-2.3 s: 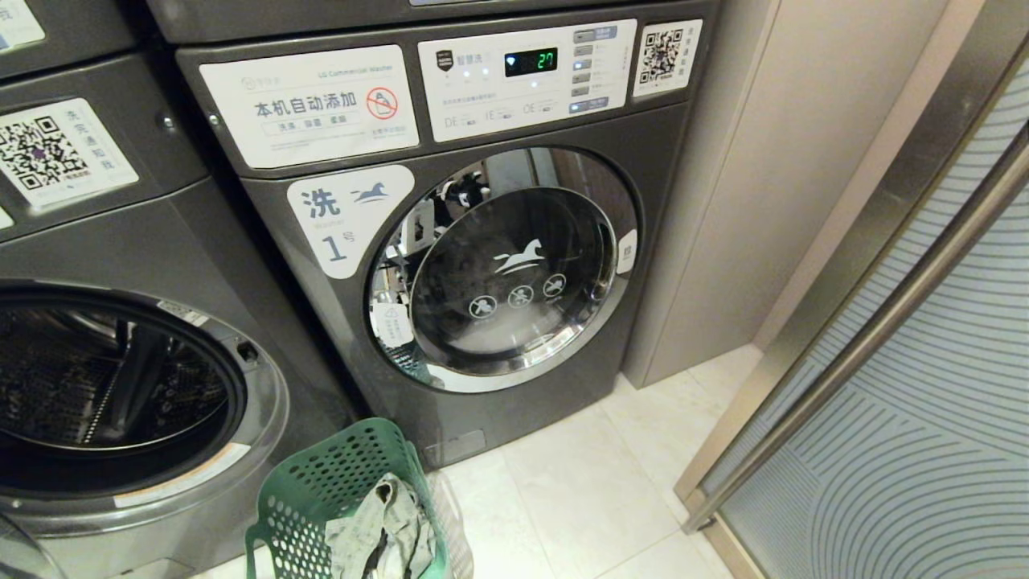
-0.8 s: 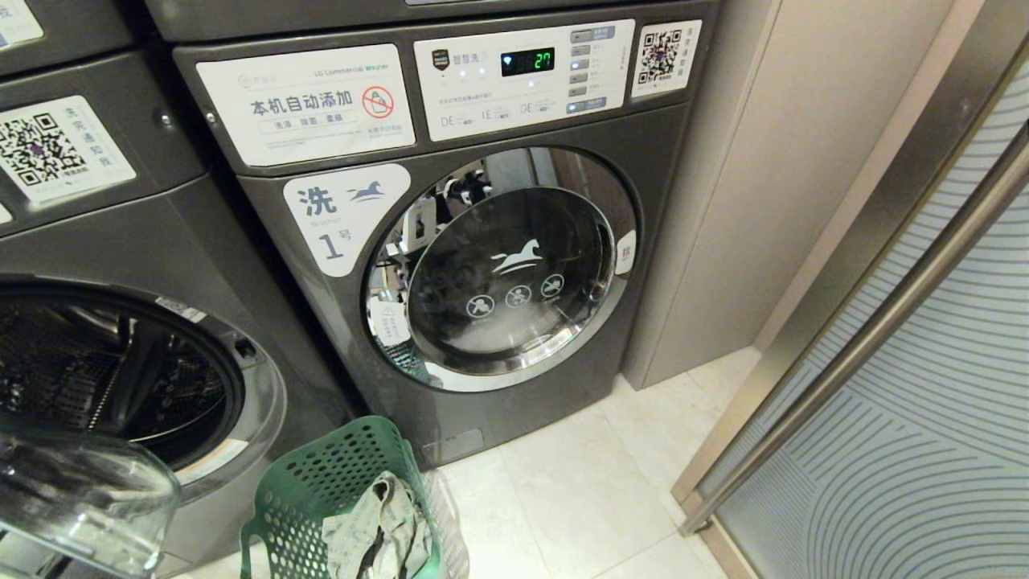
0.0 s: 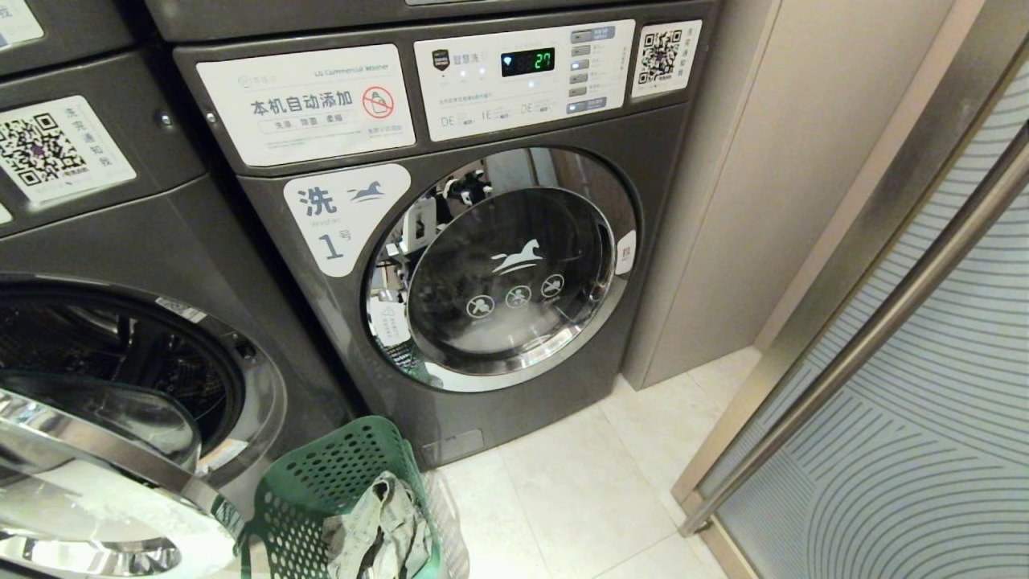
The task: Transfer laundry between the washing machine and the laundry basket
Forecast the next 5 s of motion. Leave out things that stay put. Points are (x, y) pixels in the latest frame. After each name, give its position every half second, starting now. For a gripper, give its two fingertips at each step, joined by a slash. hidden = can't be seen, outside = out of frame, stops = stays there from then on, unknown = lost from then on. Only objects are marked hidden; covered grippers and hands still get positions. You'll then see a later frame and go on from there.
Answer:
round chrome-rimmed washing machine door: (68, 499) (75, 491) (74, 493) (78, 483) (85, 458) (88, 438) (87, 417) (85, 411) (83, 405) stops
robot's left gripper: outside (29, 479)/(32, 479) (90, 479)/(92, 480) (123, 467)/(125, 468) (132, 450)/(134, 451) (165, 427)/(167, 428) (196, 410)/(198, 411) (194, 406)/(196, 407) (201, 392)/(203, 392) (212, 369)/(214, 370) (213, 362)/(215, 363)

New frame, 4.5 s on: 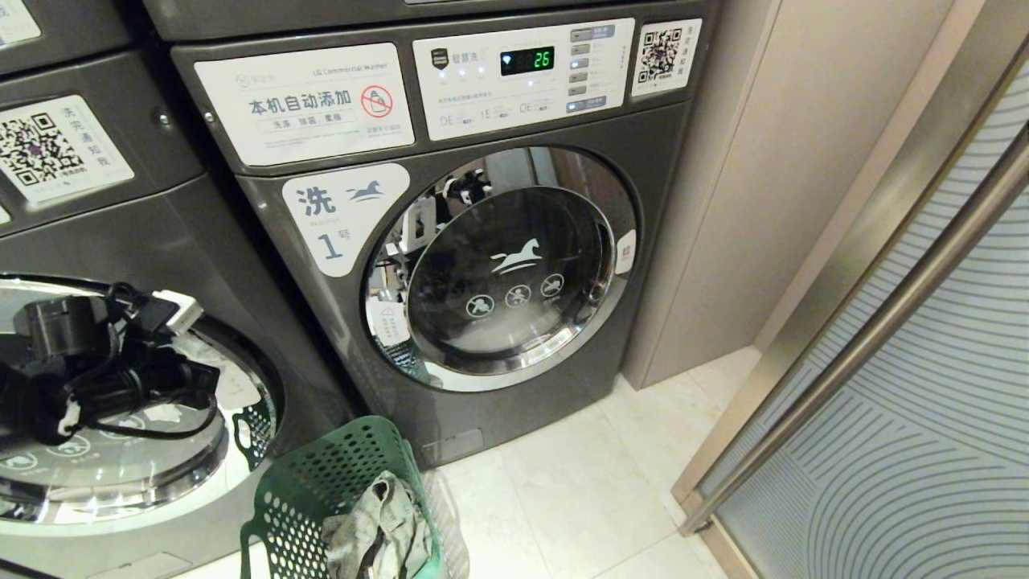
robot's left gripper: (212, 369)/(214, 369) (214, 361)/(216, 362) (220, 356)/(223, 357) (224, 356)/(227, 357) (233, 360)/(235, 361) (236, 359)/(238, 360) (228, 359)/(230, 359) (225, 356)/(227, 356) (223, 346)/(226, 347) (217, 338)/(219, 339) (207, 349)/(209, 350)

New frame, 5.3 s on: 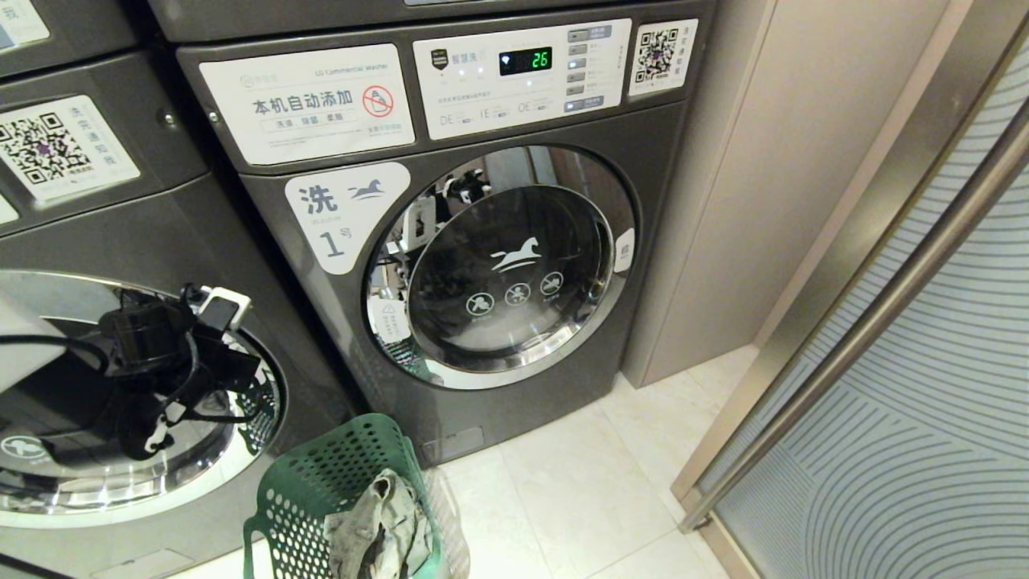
robot's left gripper: (207, 350)/(210, 351) (212, 355)/(214, 356) (213, 352)/(215, 353) (204, 359)/(207, 360) (145, 358)/(149, 359) (31, 342)/(36, 342) outside outside outside outside outside

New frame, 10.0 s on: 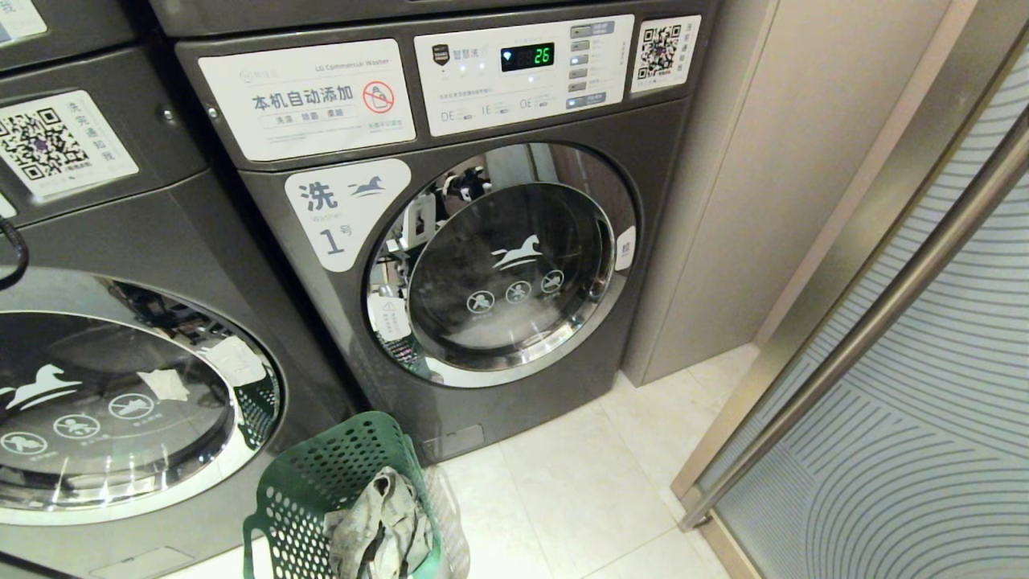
round chrome-rimmed washing machine door: (77, 394) (157, 352) (236, 311) (301, 281) (338, 273) (374, 266) (386, 264) stops
robot's left gripper: outside outside outside outside (55, 141)/(59, 141) (163, 54)/(167, 54) (232, 87)/(236, 88) (215, 66)/(219, 67) (255, 55)/(258, 55) (267, 71)/(270, 72) (289, 74)/(292, 74)

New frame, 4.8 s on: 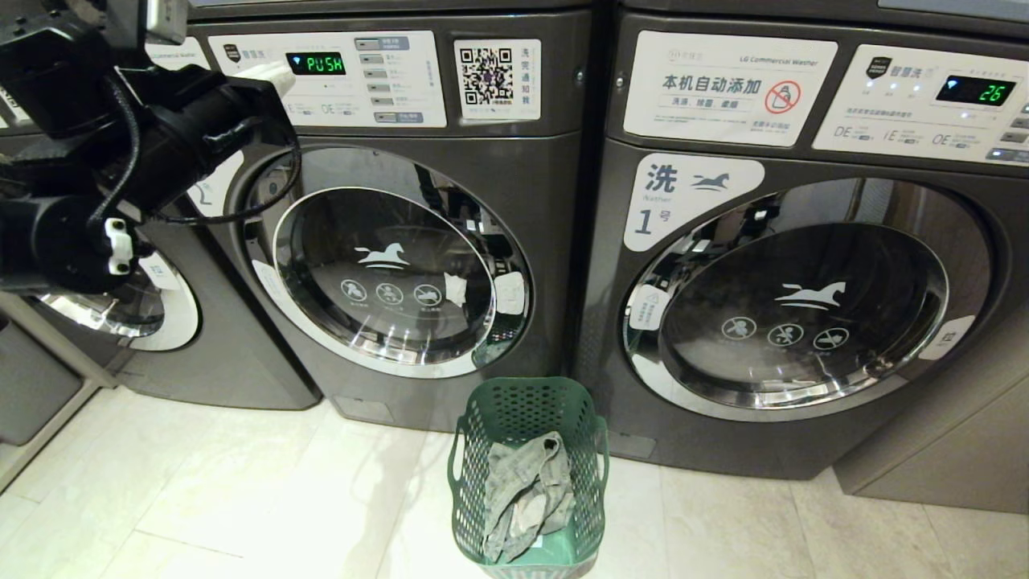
robot's left gripper: (278, 74)/(281, 75) (306, 75)/(309, 75) (342, 80)/(345, 80) (365, 96)/(368, 97) (367, 98)/(370, 99) (365, 100)/(367, 101) (366, 106)/(368, 107) (360, 104)/(363, 105) (363, 103)/(365, 103) (364, 89)/(366, 89) (353, 86)/(355, 86)

